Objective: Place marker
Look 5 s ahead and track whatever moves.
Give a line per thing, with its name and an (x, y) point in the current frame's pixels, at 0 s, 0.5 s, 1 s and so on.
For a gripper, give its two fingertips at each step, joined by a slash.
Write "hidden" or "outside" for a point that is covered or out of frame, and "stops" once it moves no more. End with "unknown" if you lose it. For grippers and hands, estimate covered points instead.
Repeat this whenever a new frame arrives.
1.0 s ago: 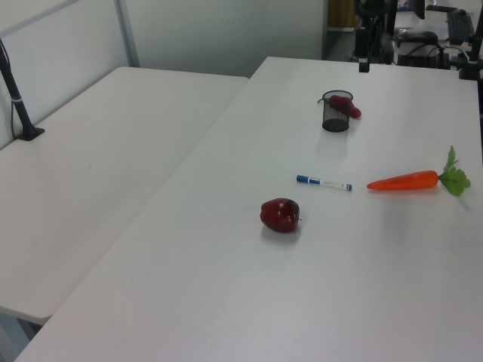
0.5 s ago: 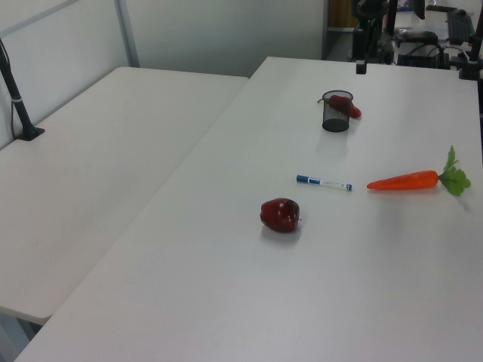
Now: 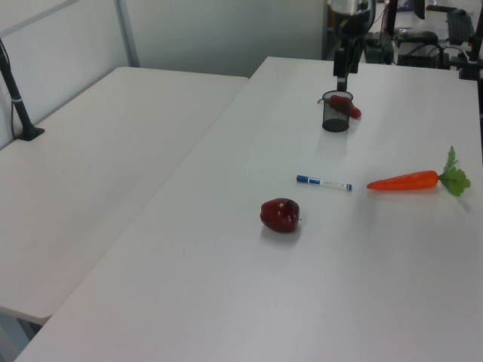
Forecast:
blue and white marker: (324, 183) (324, 183) (324, 183) (324, 183) (324, 183) (324, 183) (322, 177) (330, 139) (338, 97) (335, 69) (329, 72)
gripper: (351, 75)/(340, 91) (332, 113)/(322, 131) (322, 143)/(314, 161) (314, 166)/(306, 182) (311, 173)/(306, 183) (310, 179)/(308, 183) (308, 175)/(306, 178) (314, 137)/(312, 140) (327, 92)/(324, 95) (326, 61)/(322, 63) (322, 62)/(318, 64)

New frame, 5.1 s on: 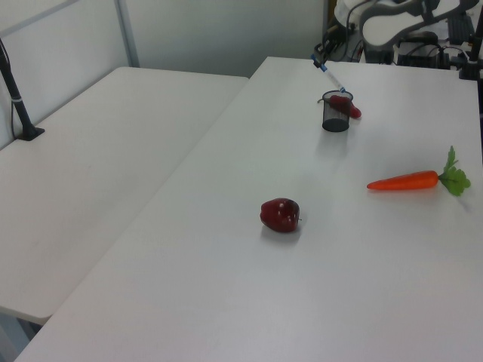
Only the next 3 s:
blue and white marker: (328, 73) (326, 84) (331, 99) (335, 104) stops
gripper: (320, 64)/(317, 66) (319, 75)/(315, 77) (323, 75)/(314, 81) (323, 70)/(306, 82) (321, 69)/(304, 82) (340, 74)/(329, 91) (356, 68)/(346, 85)

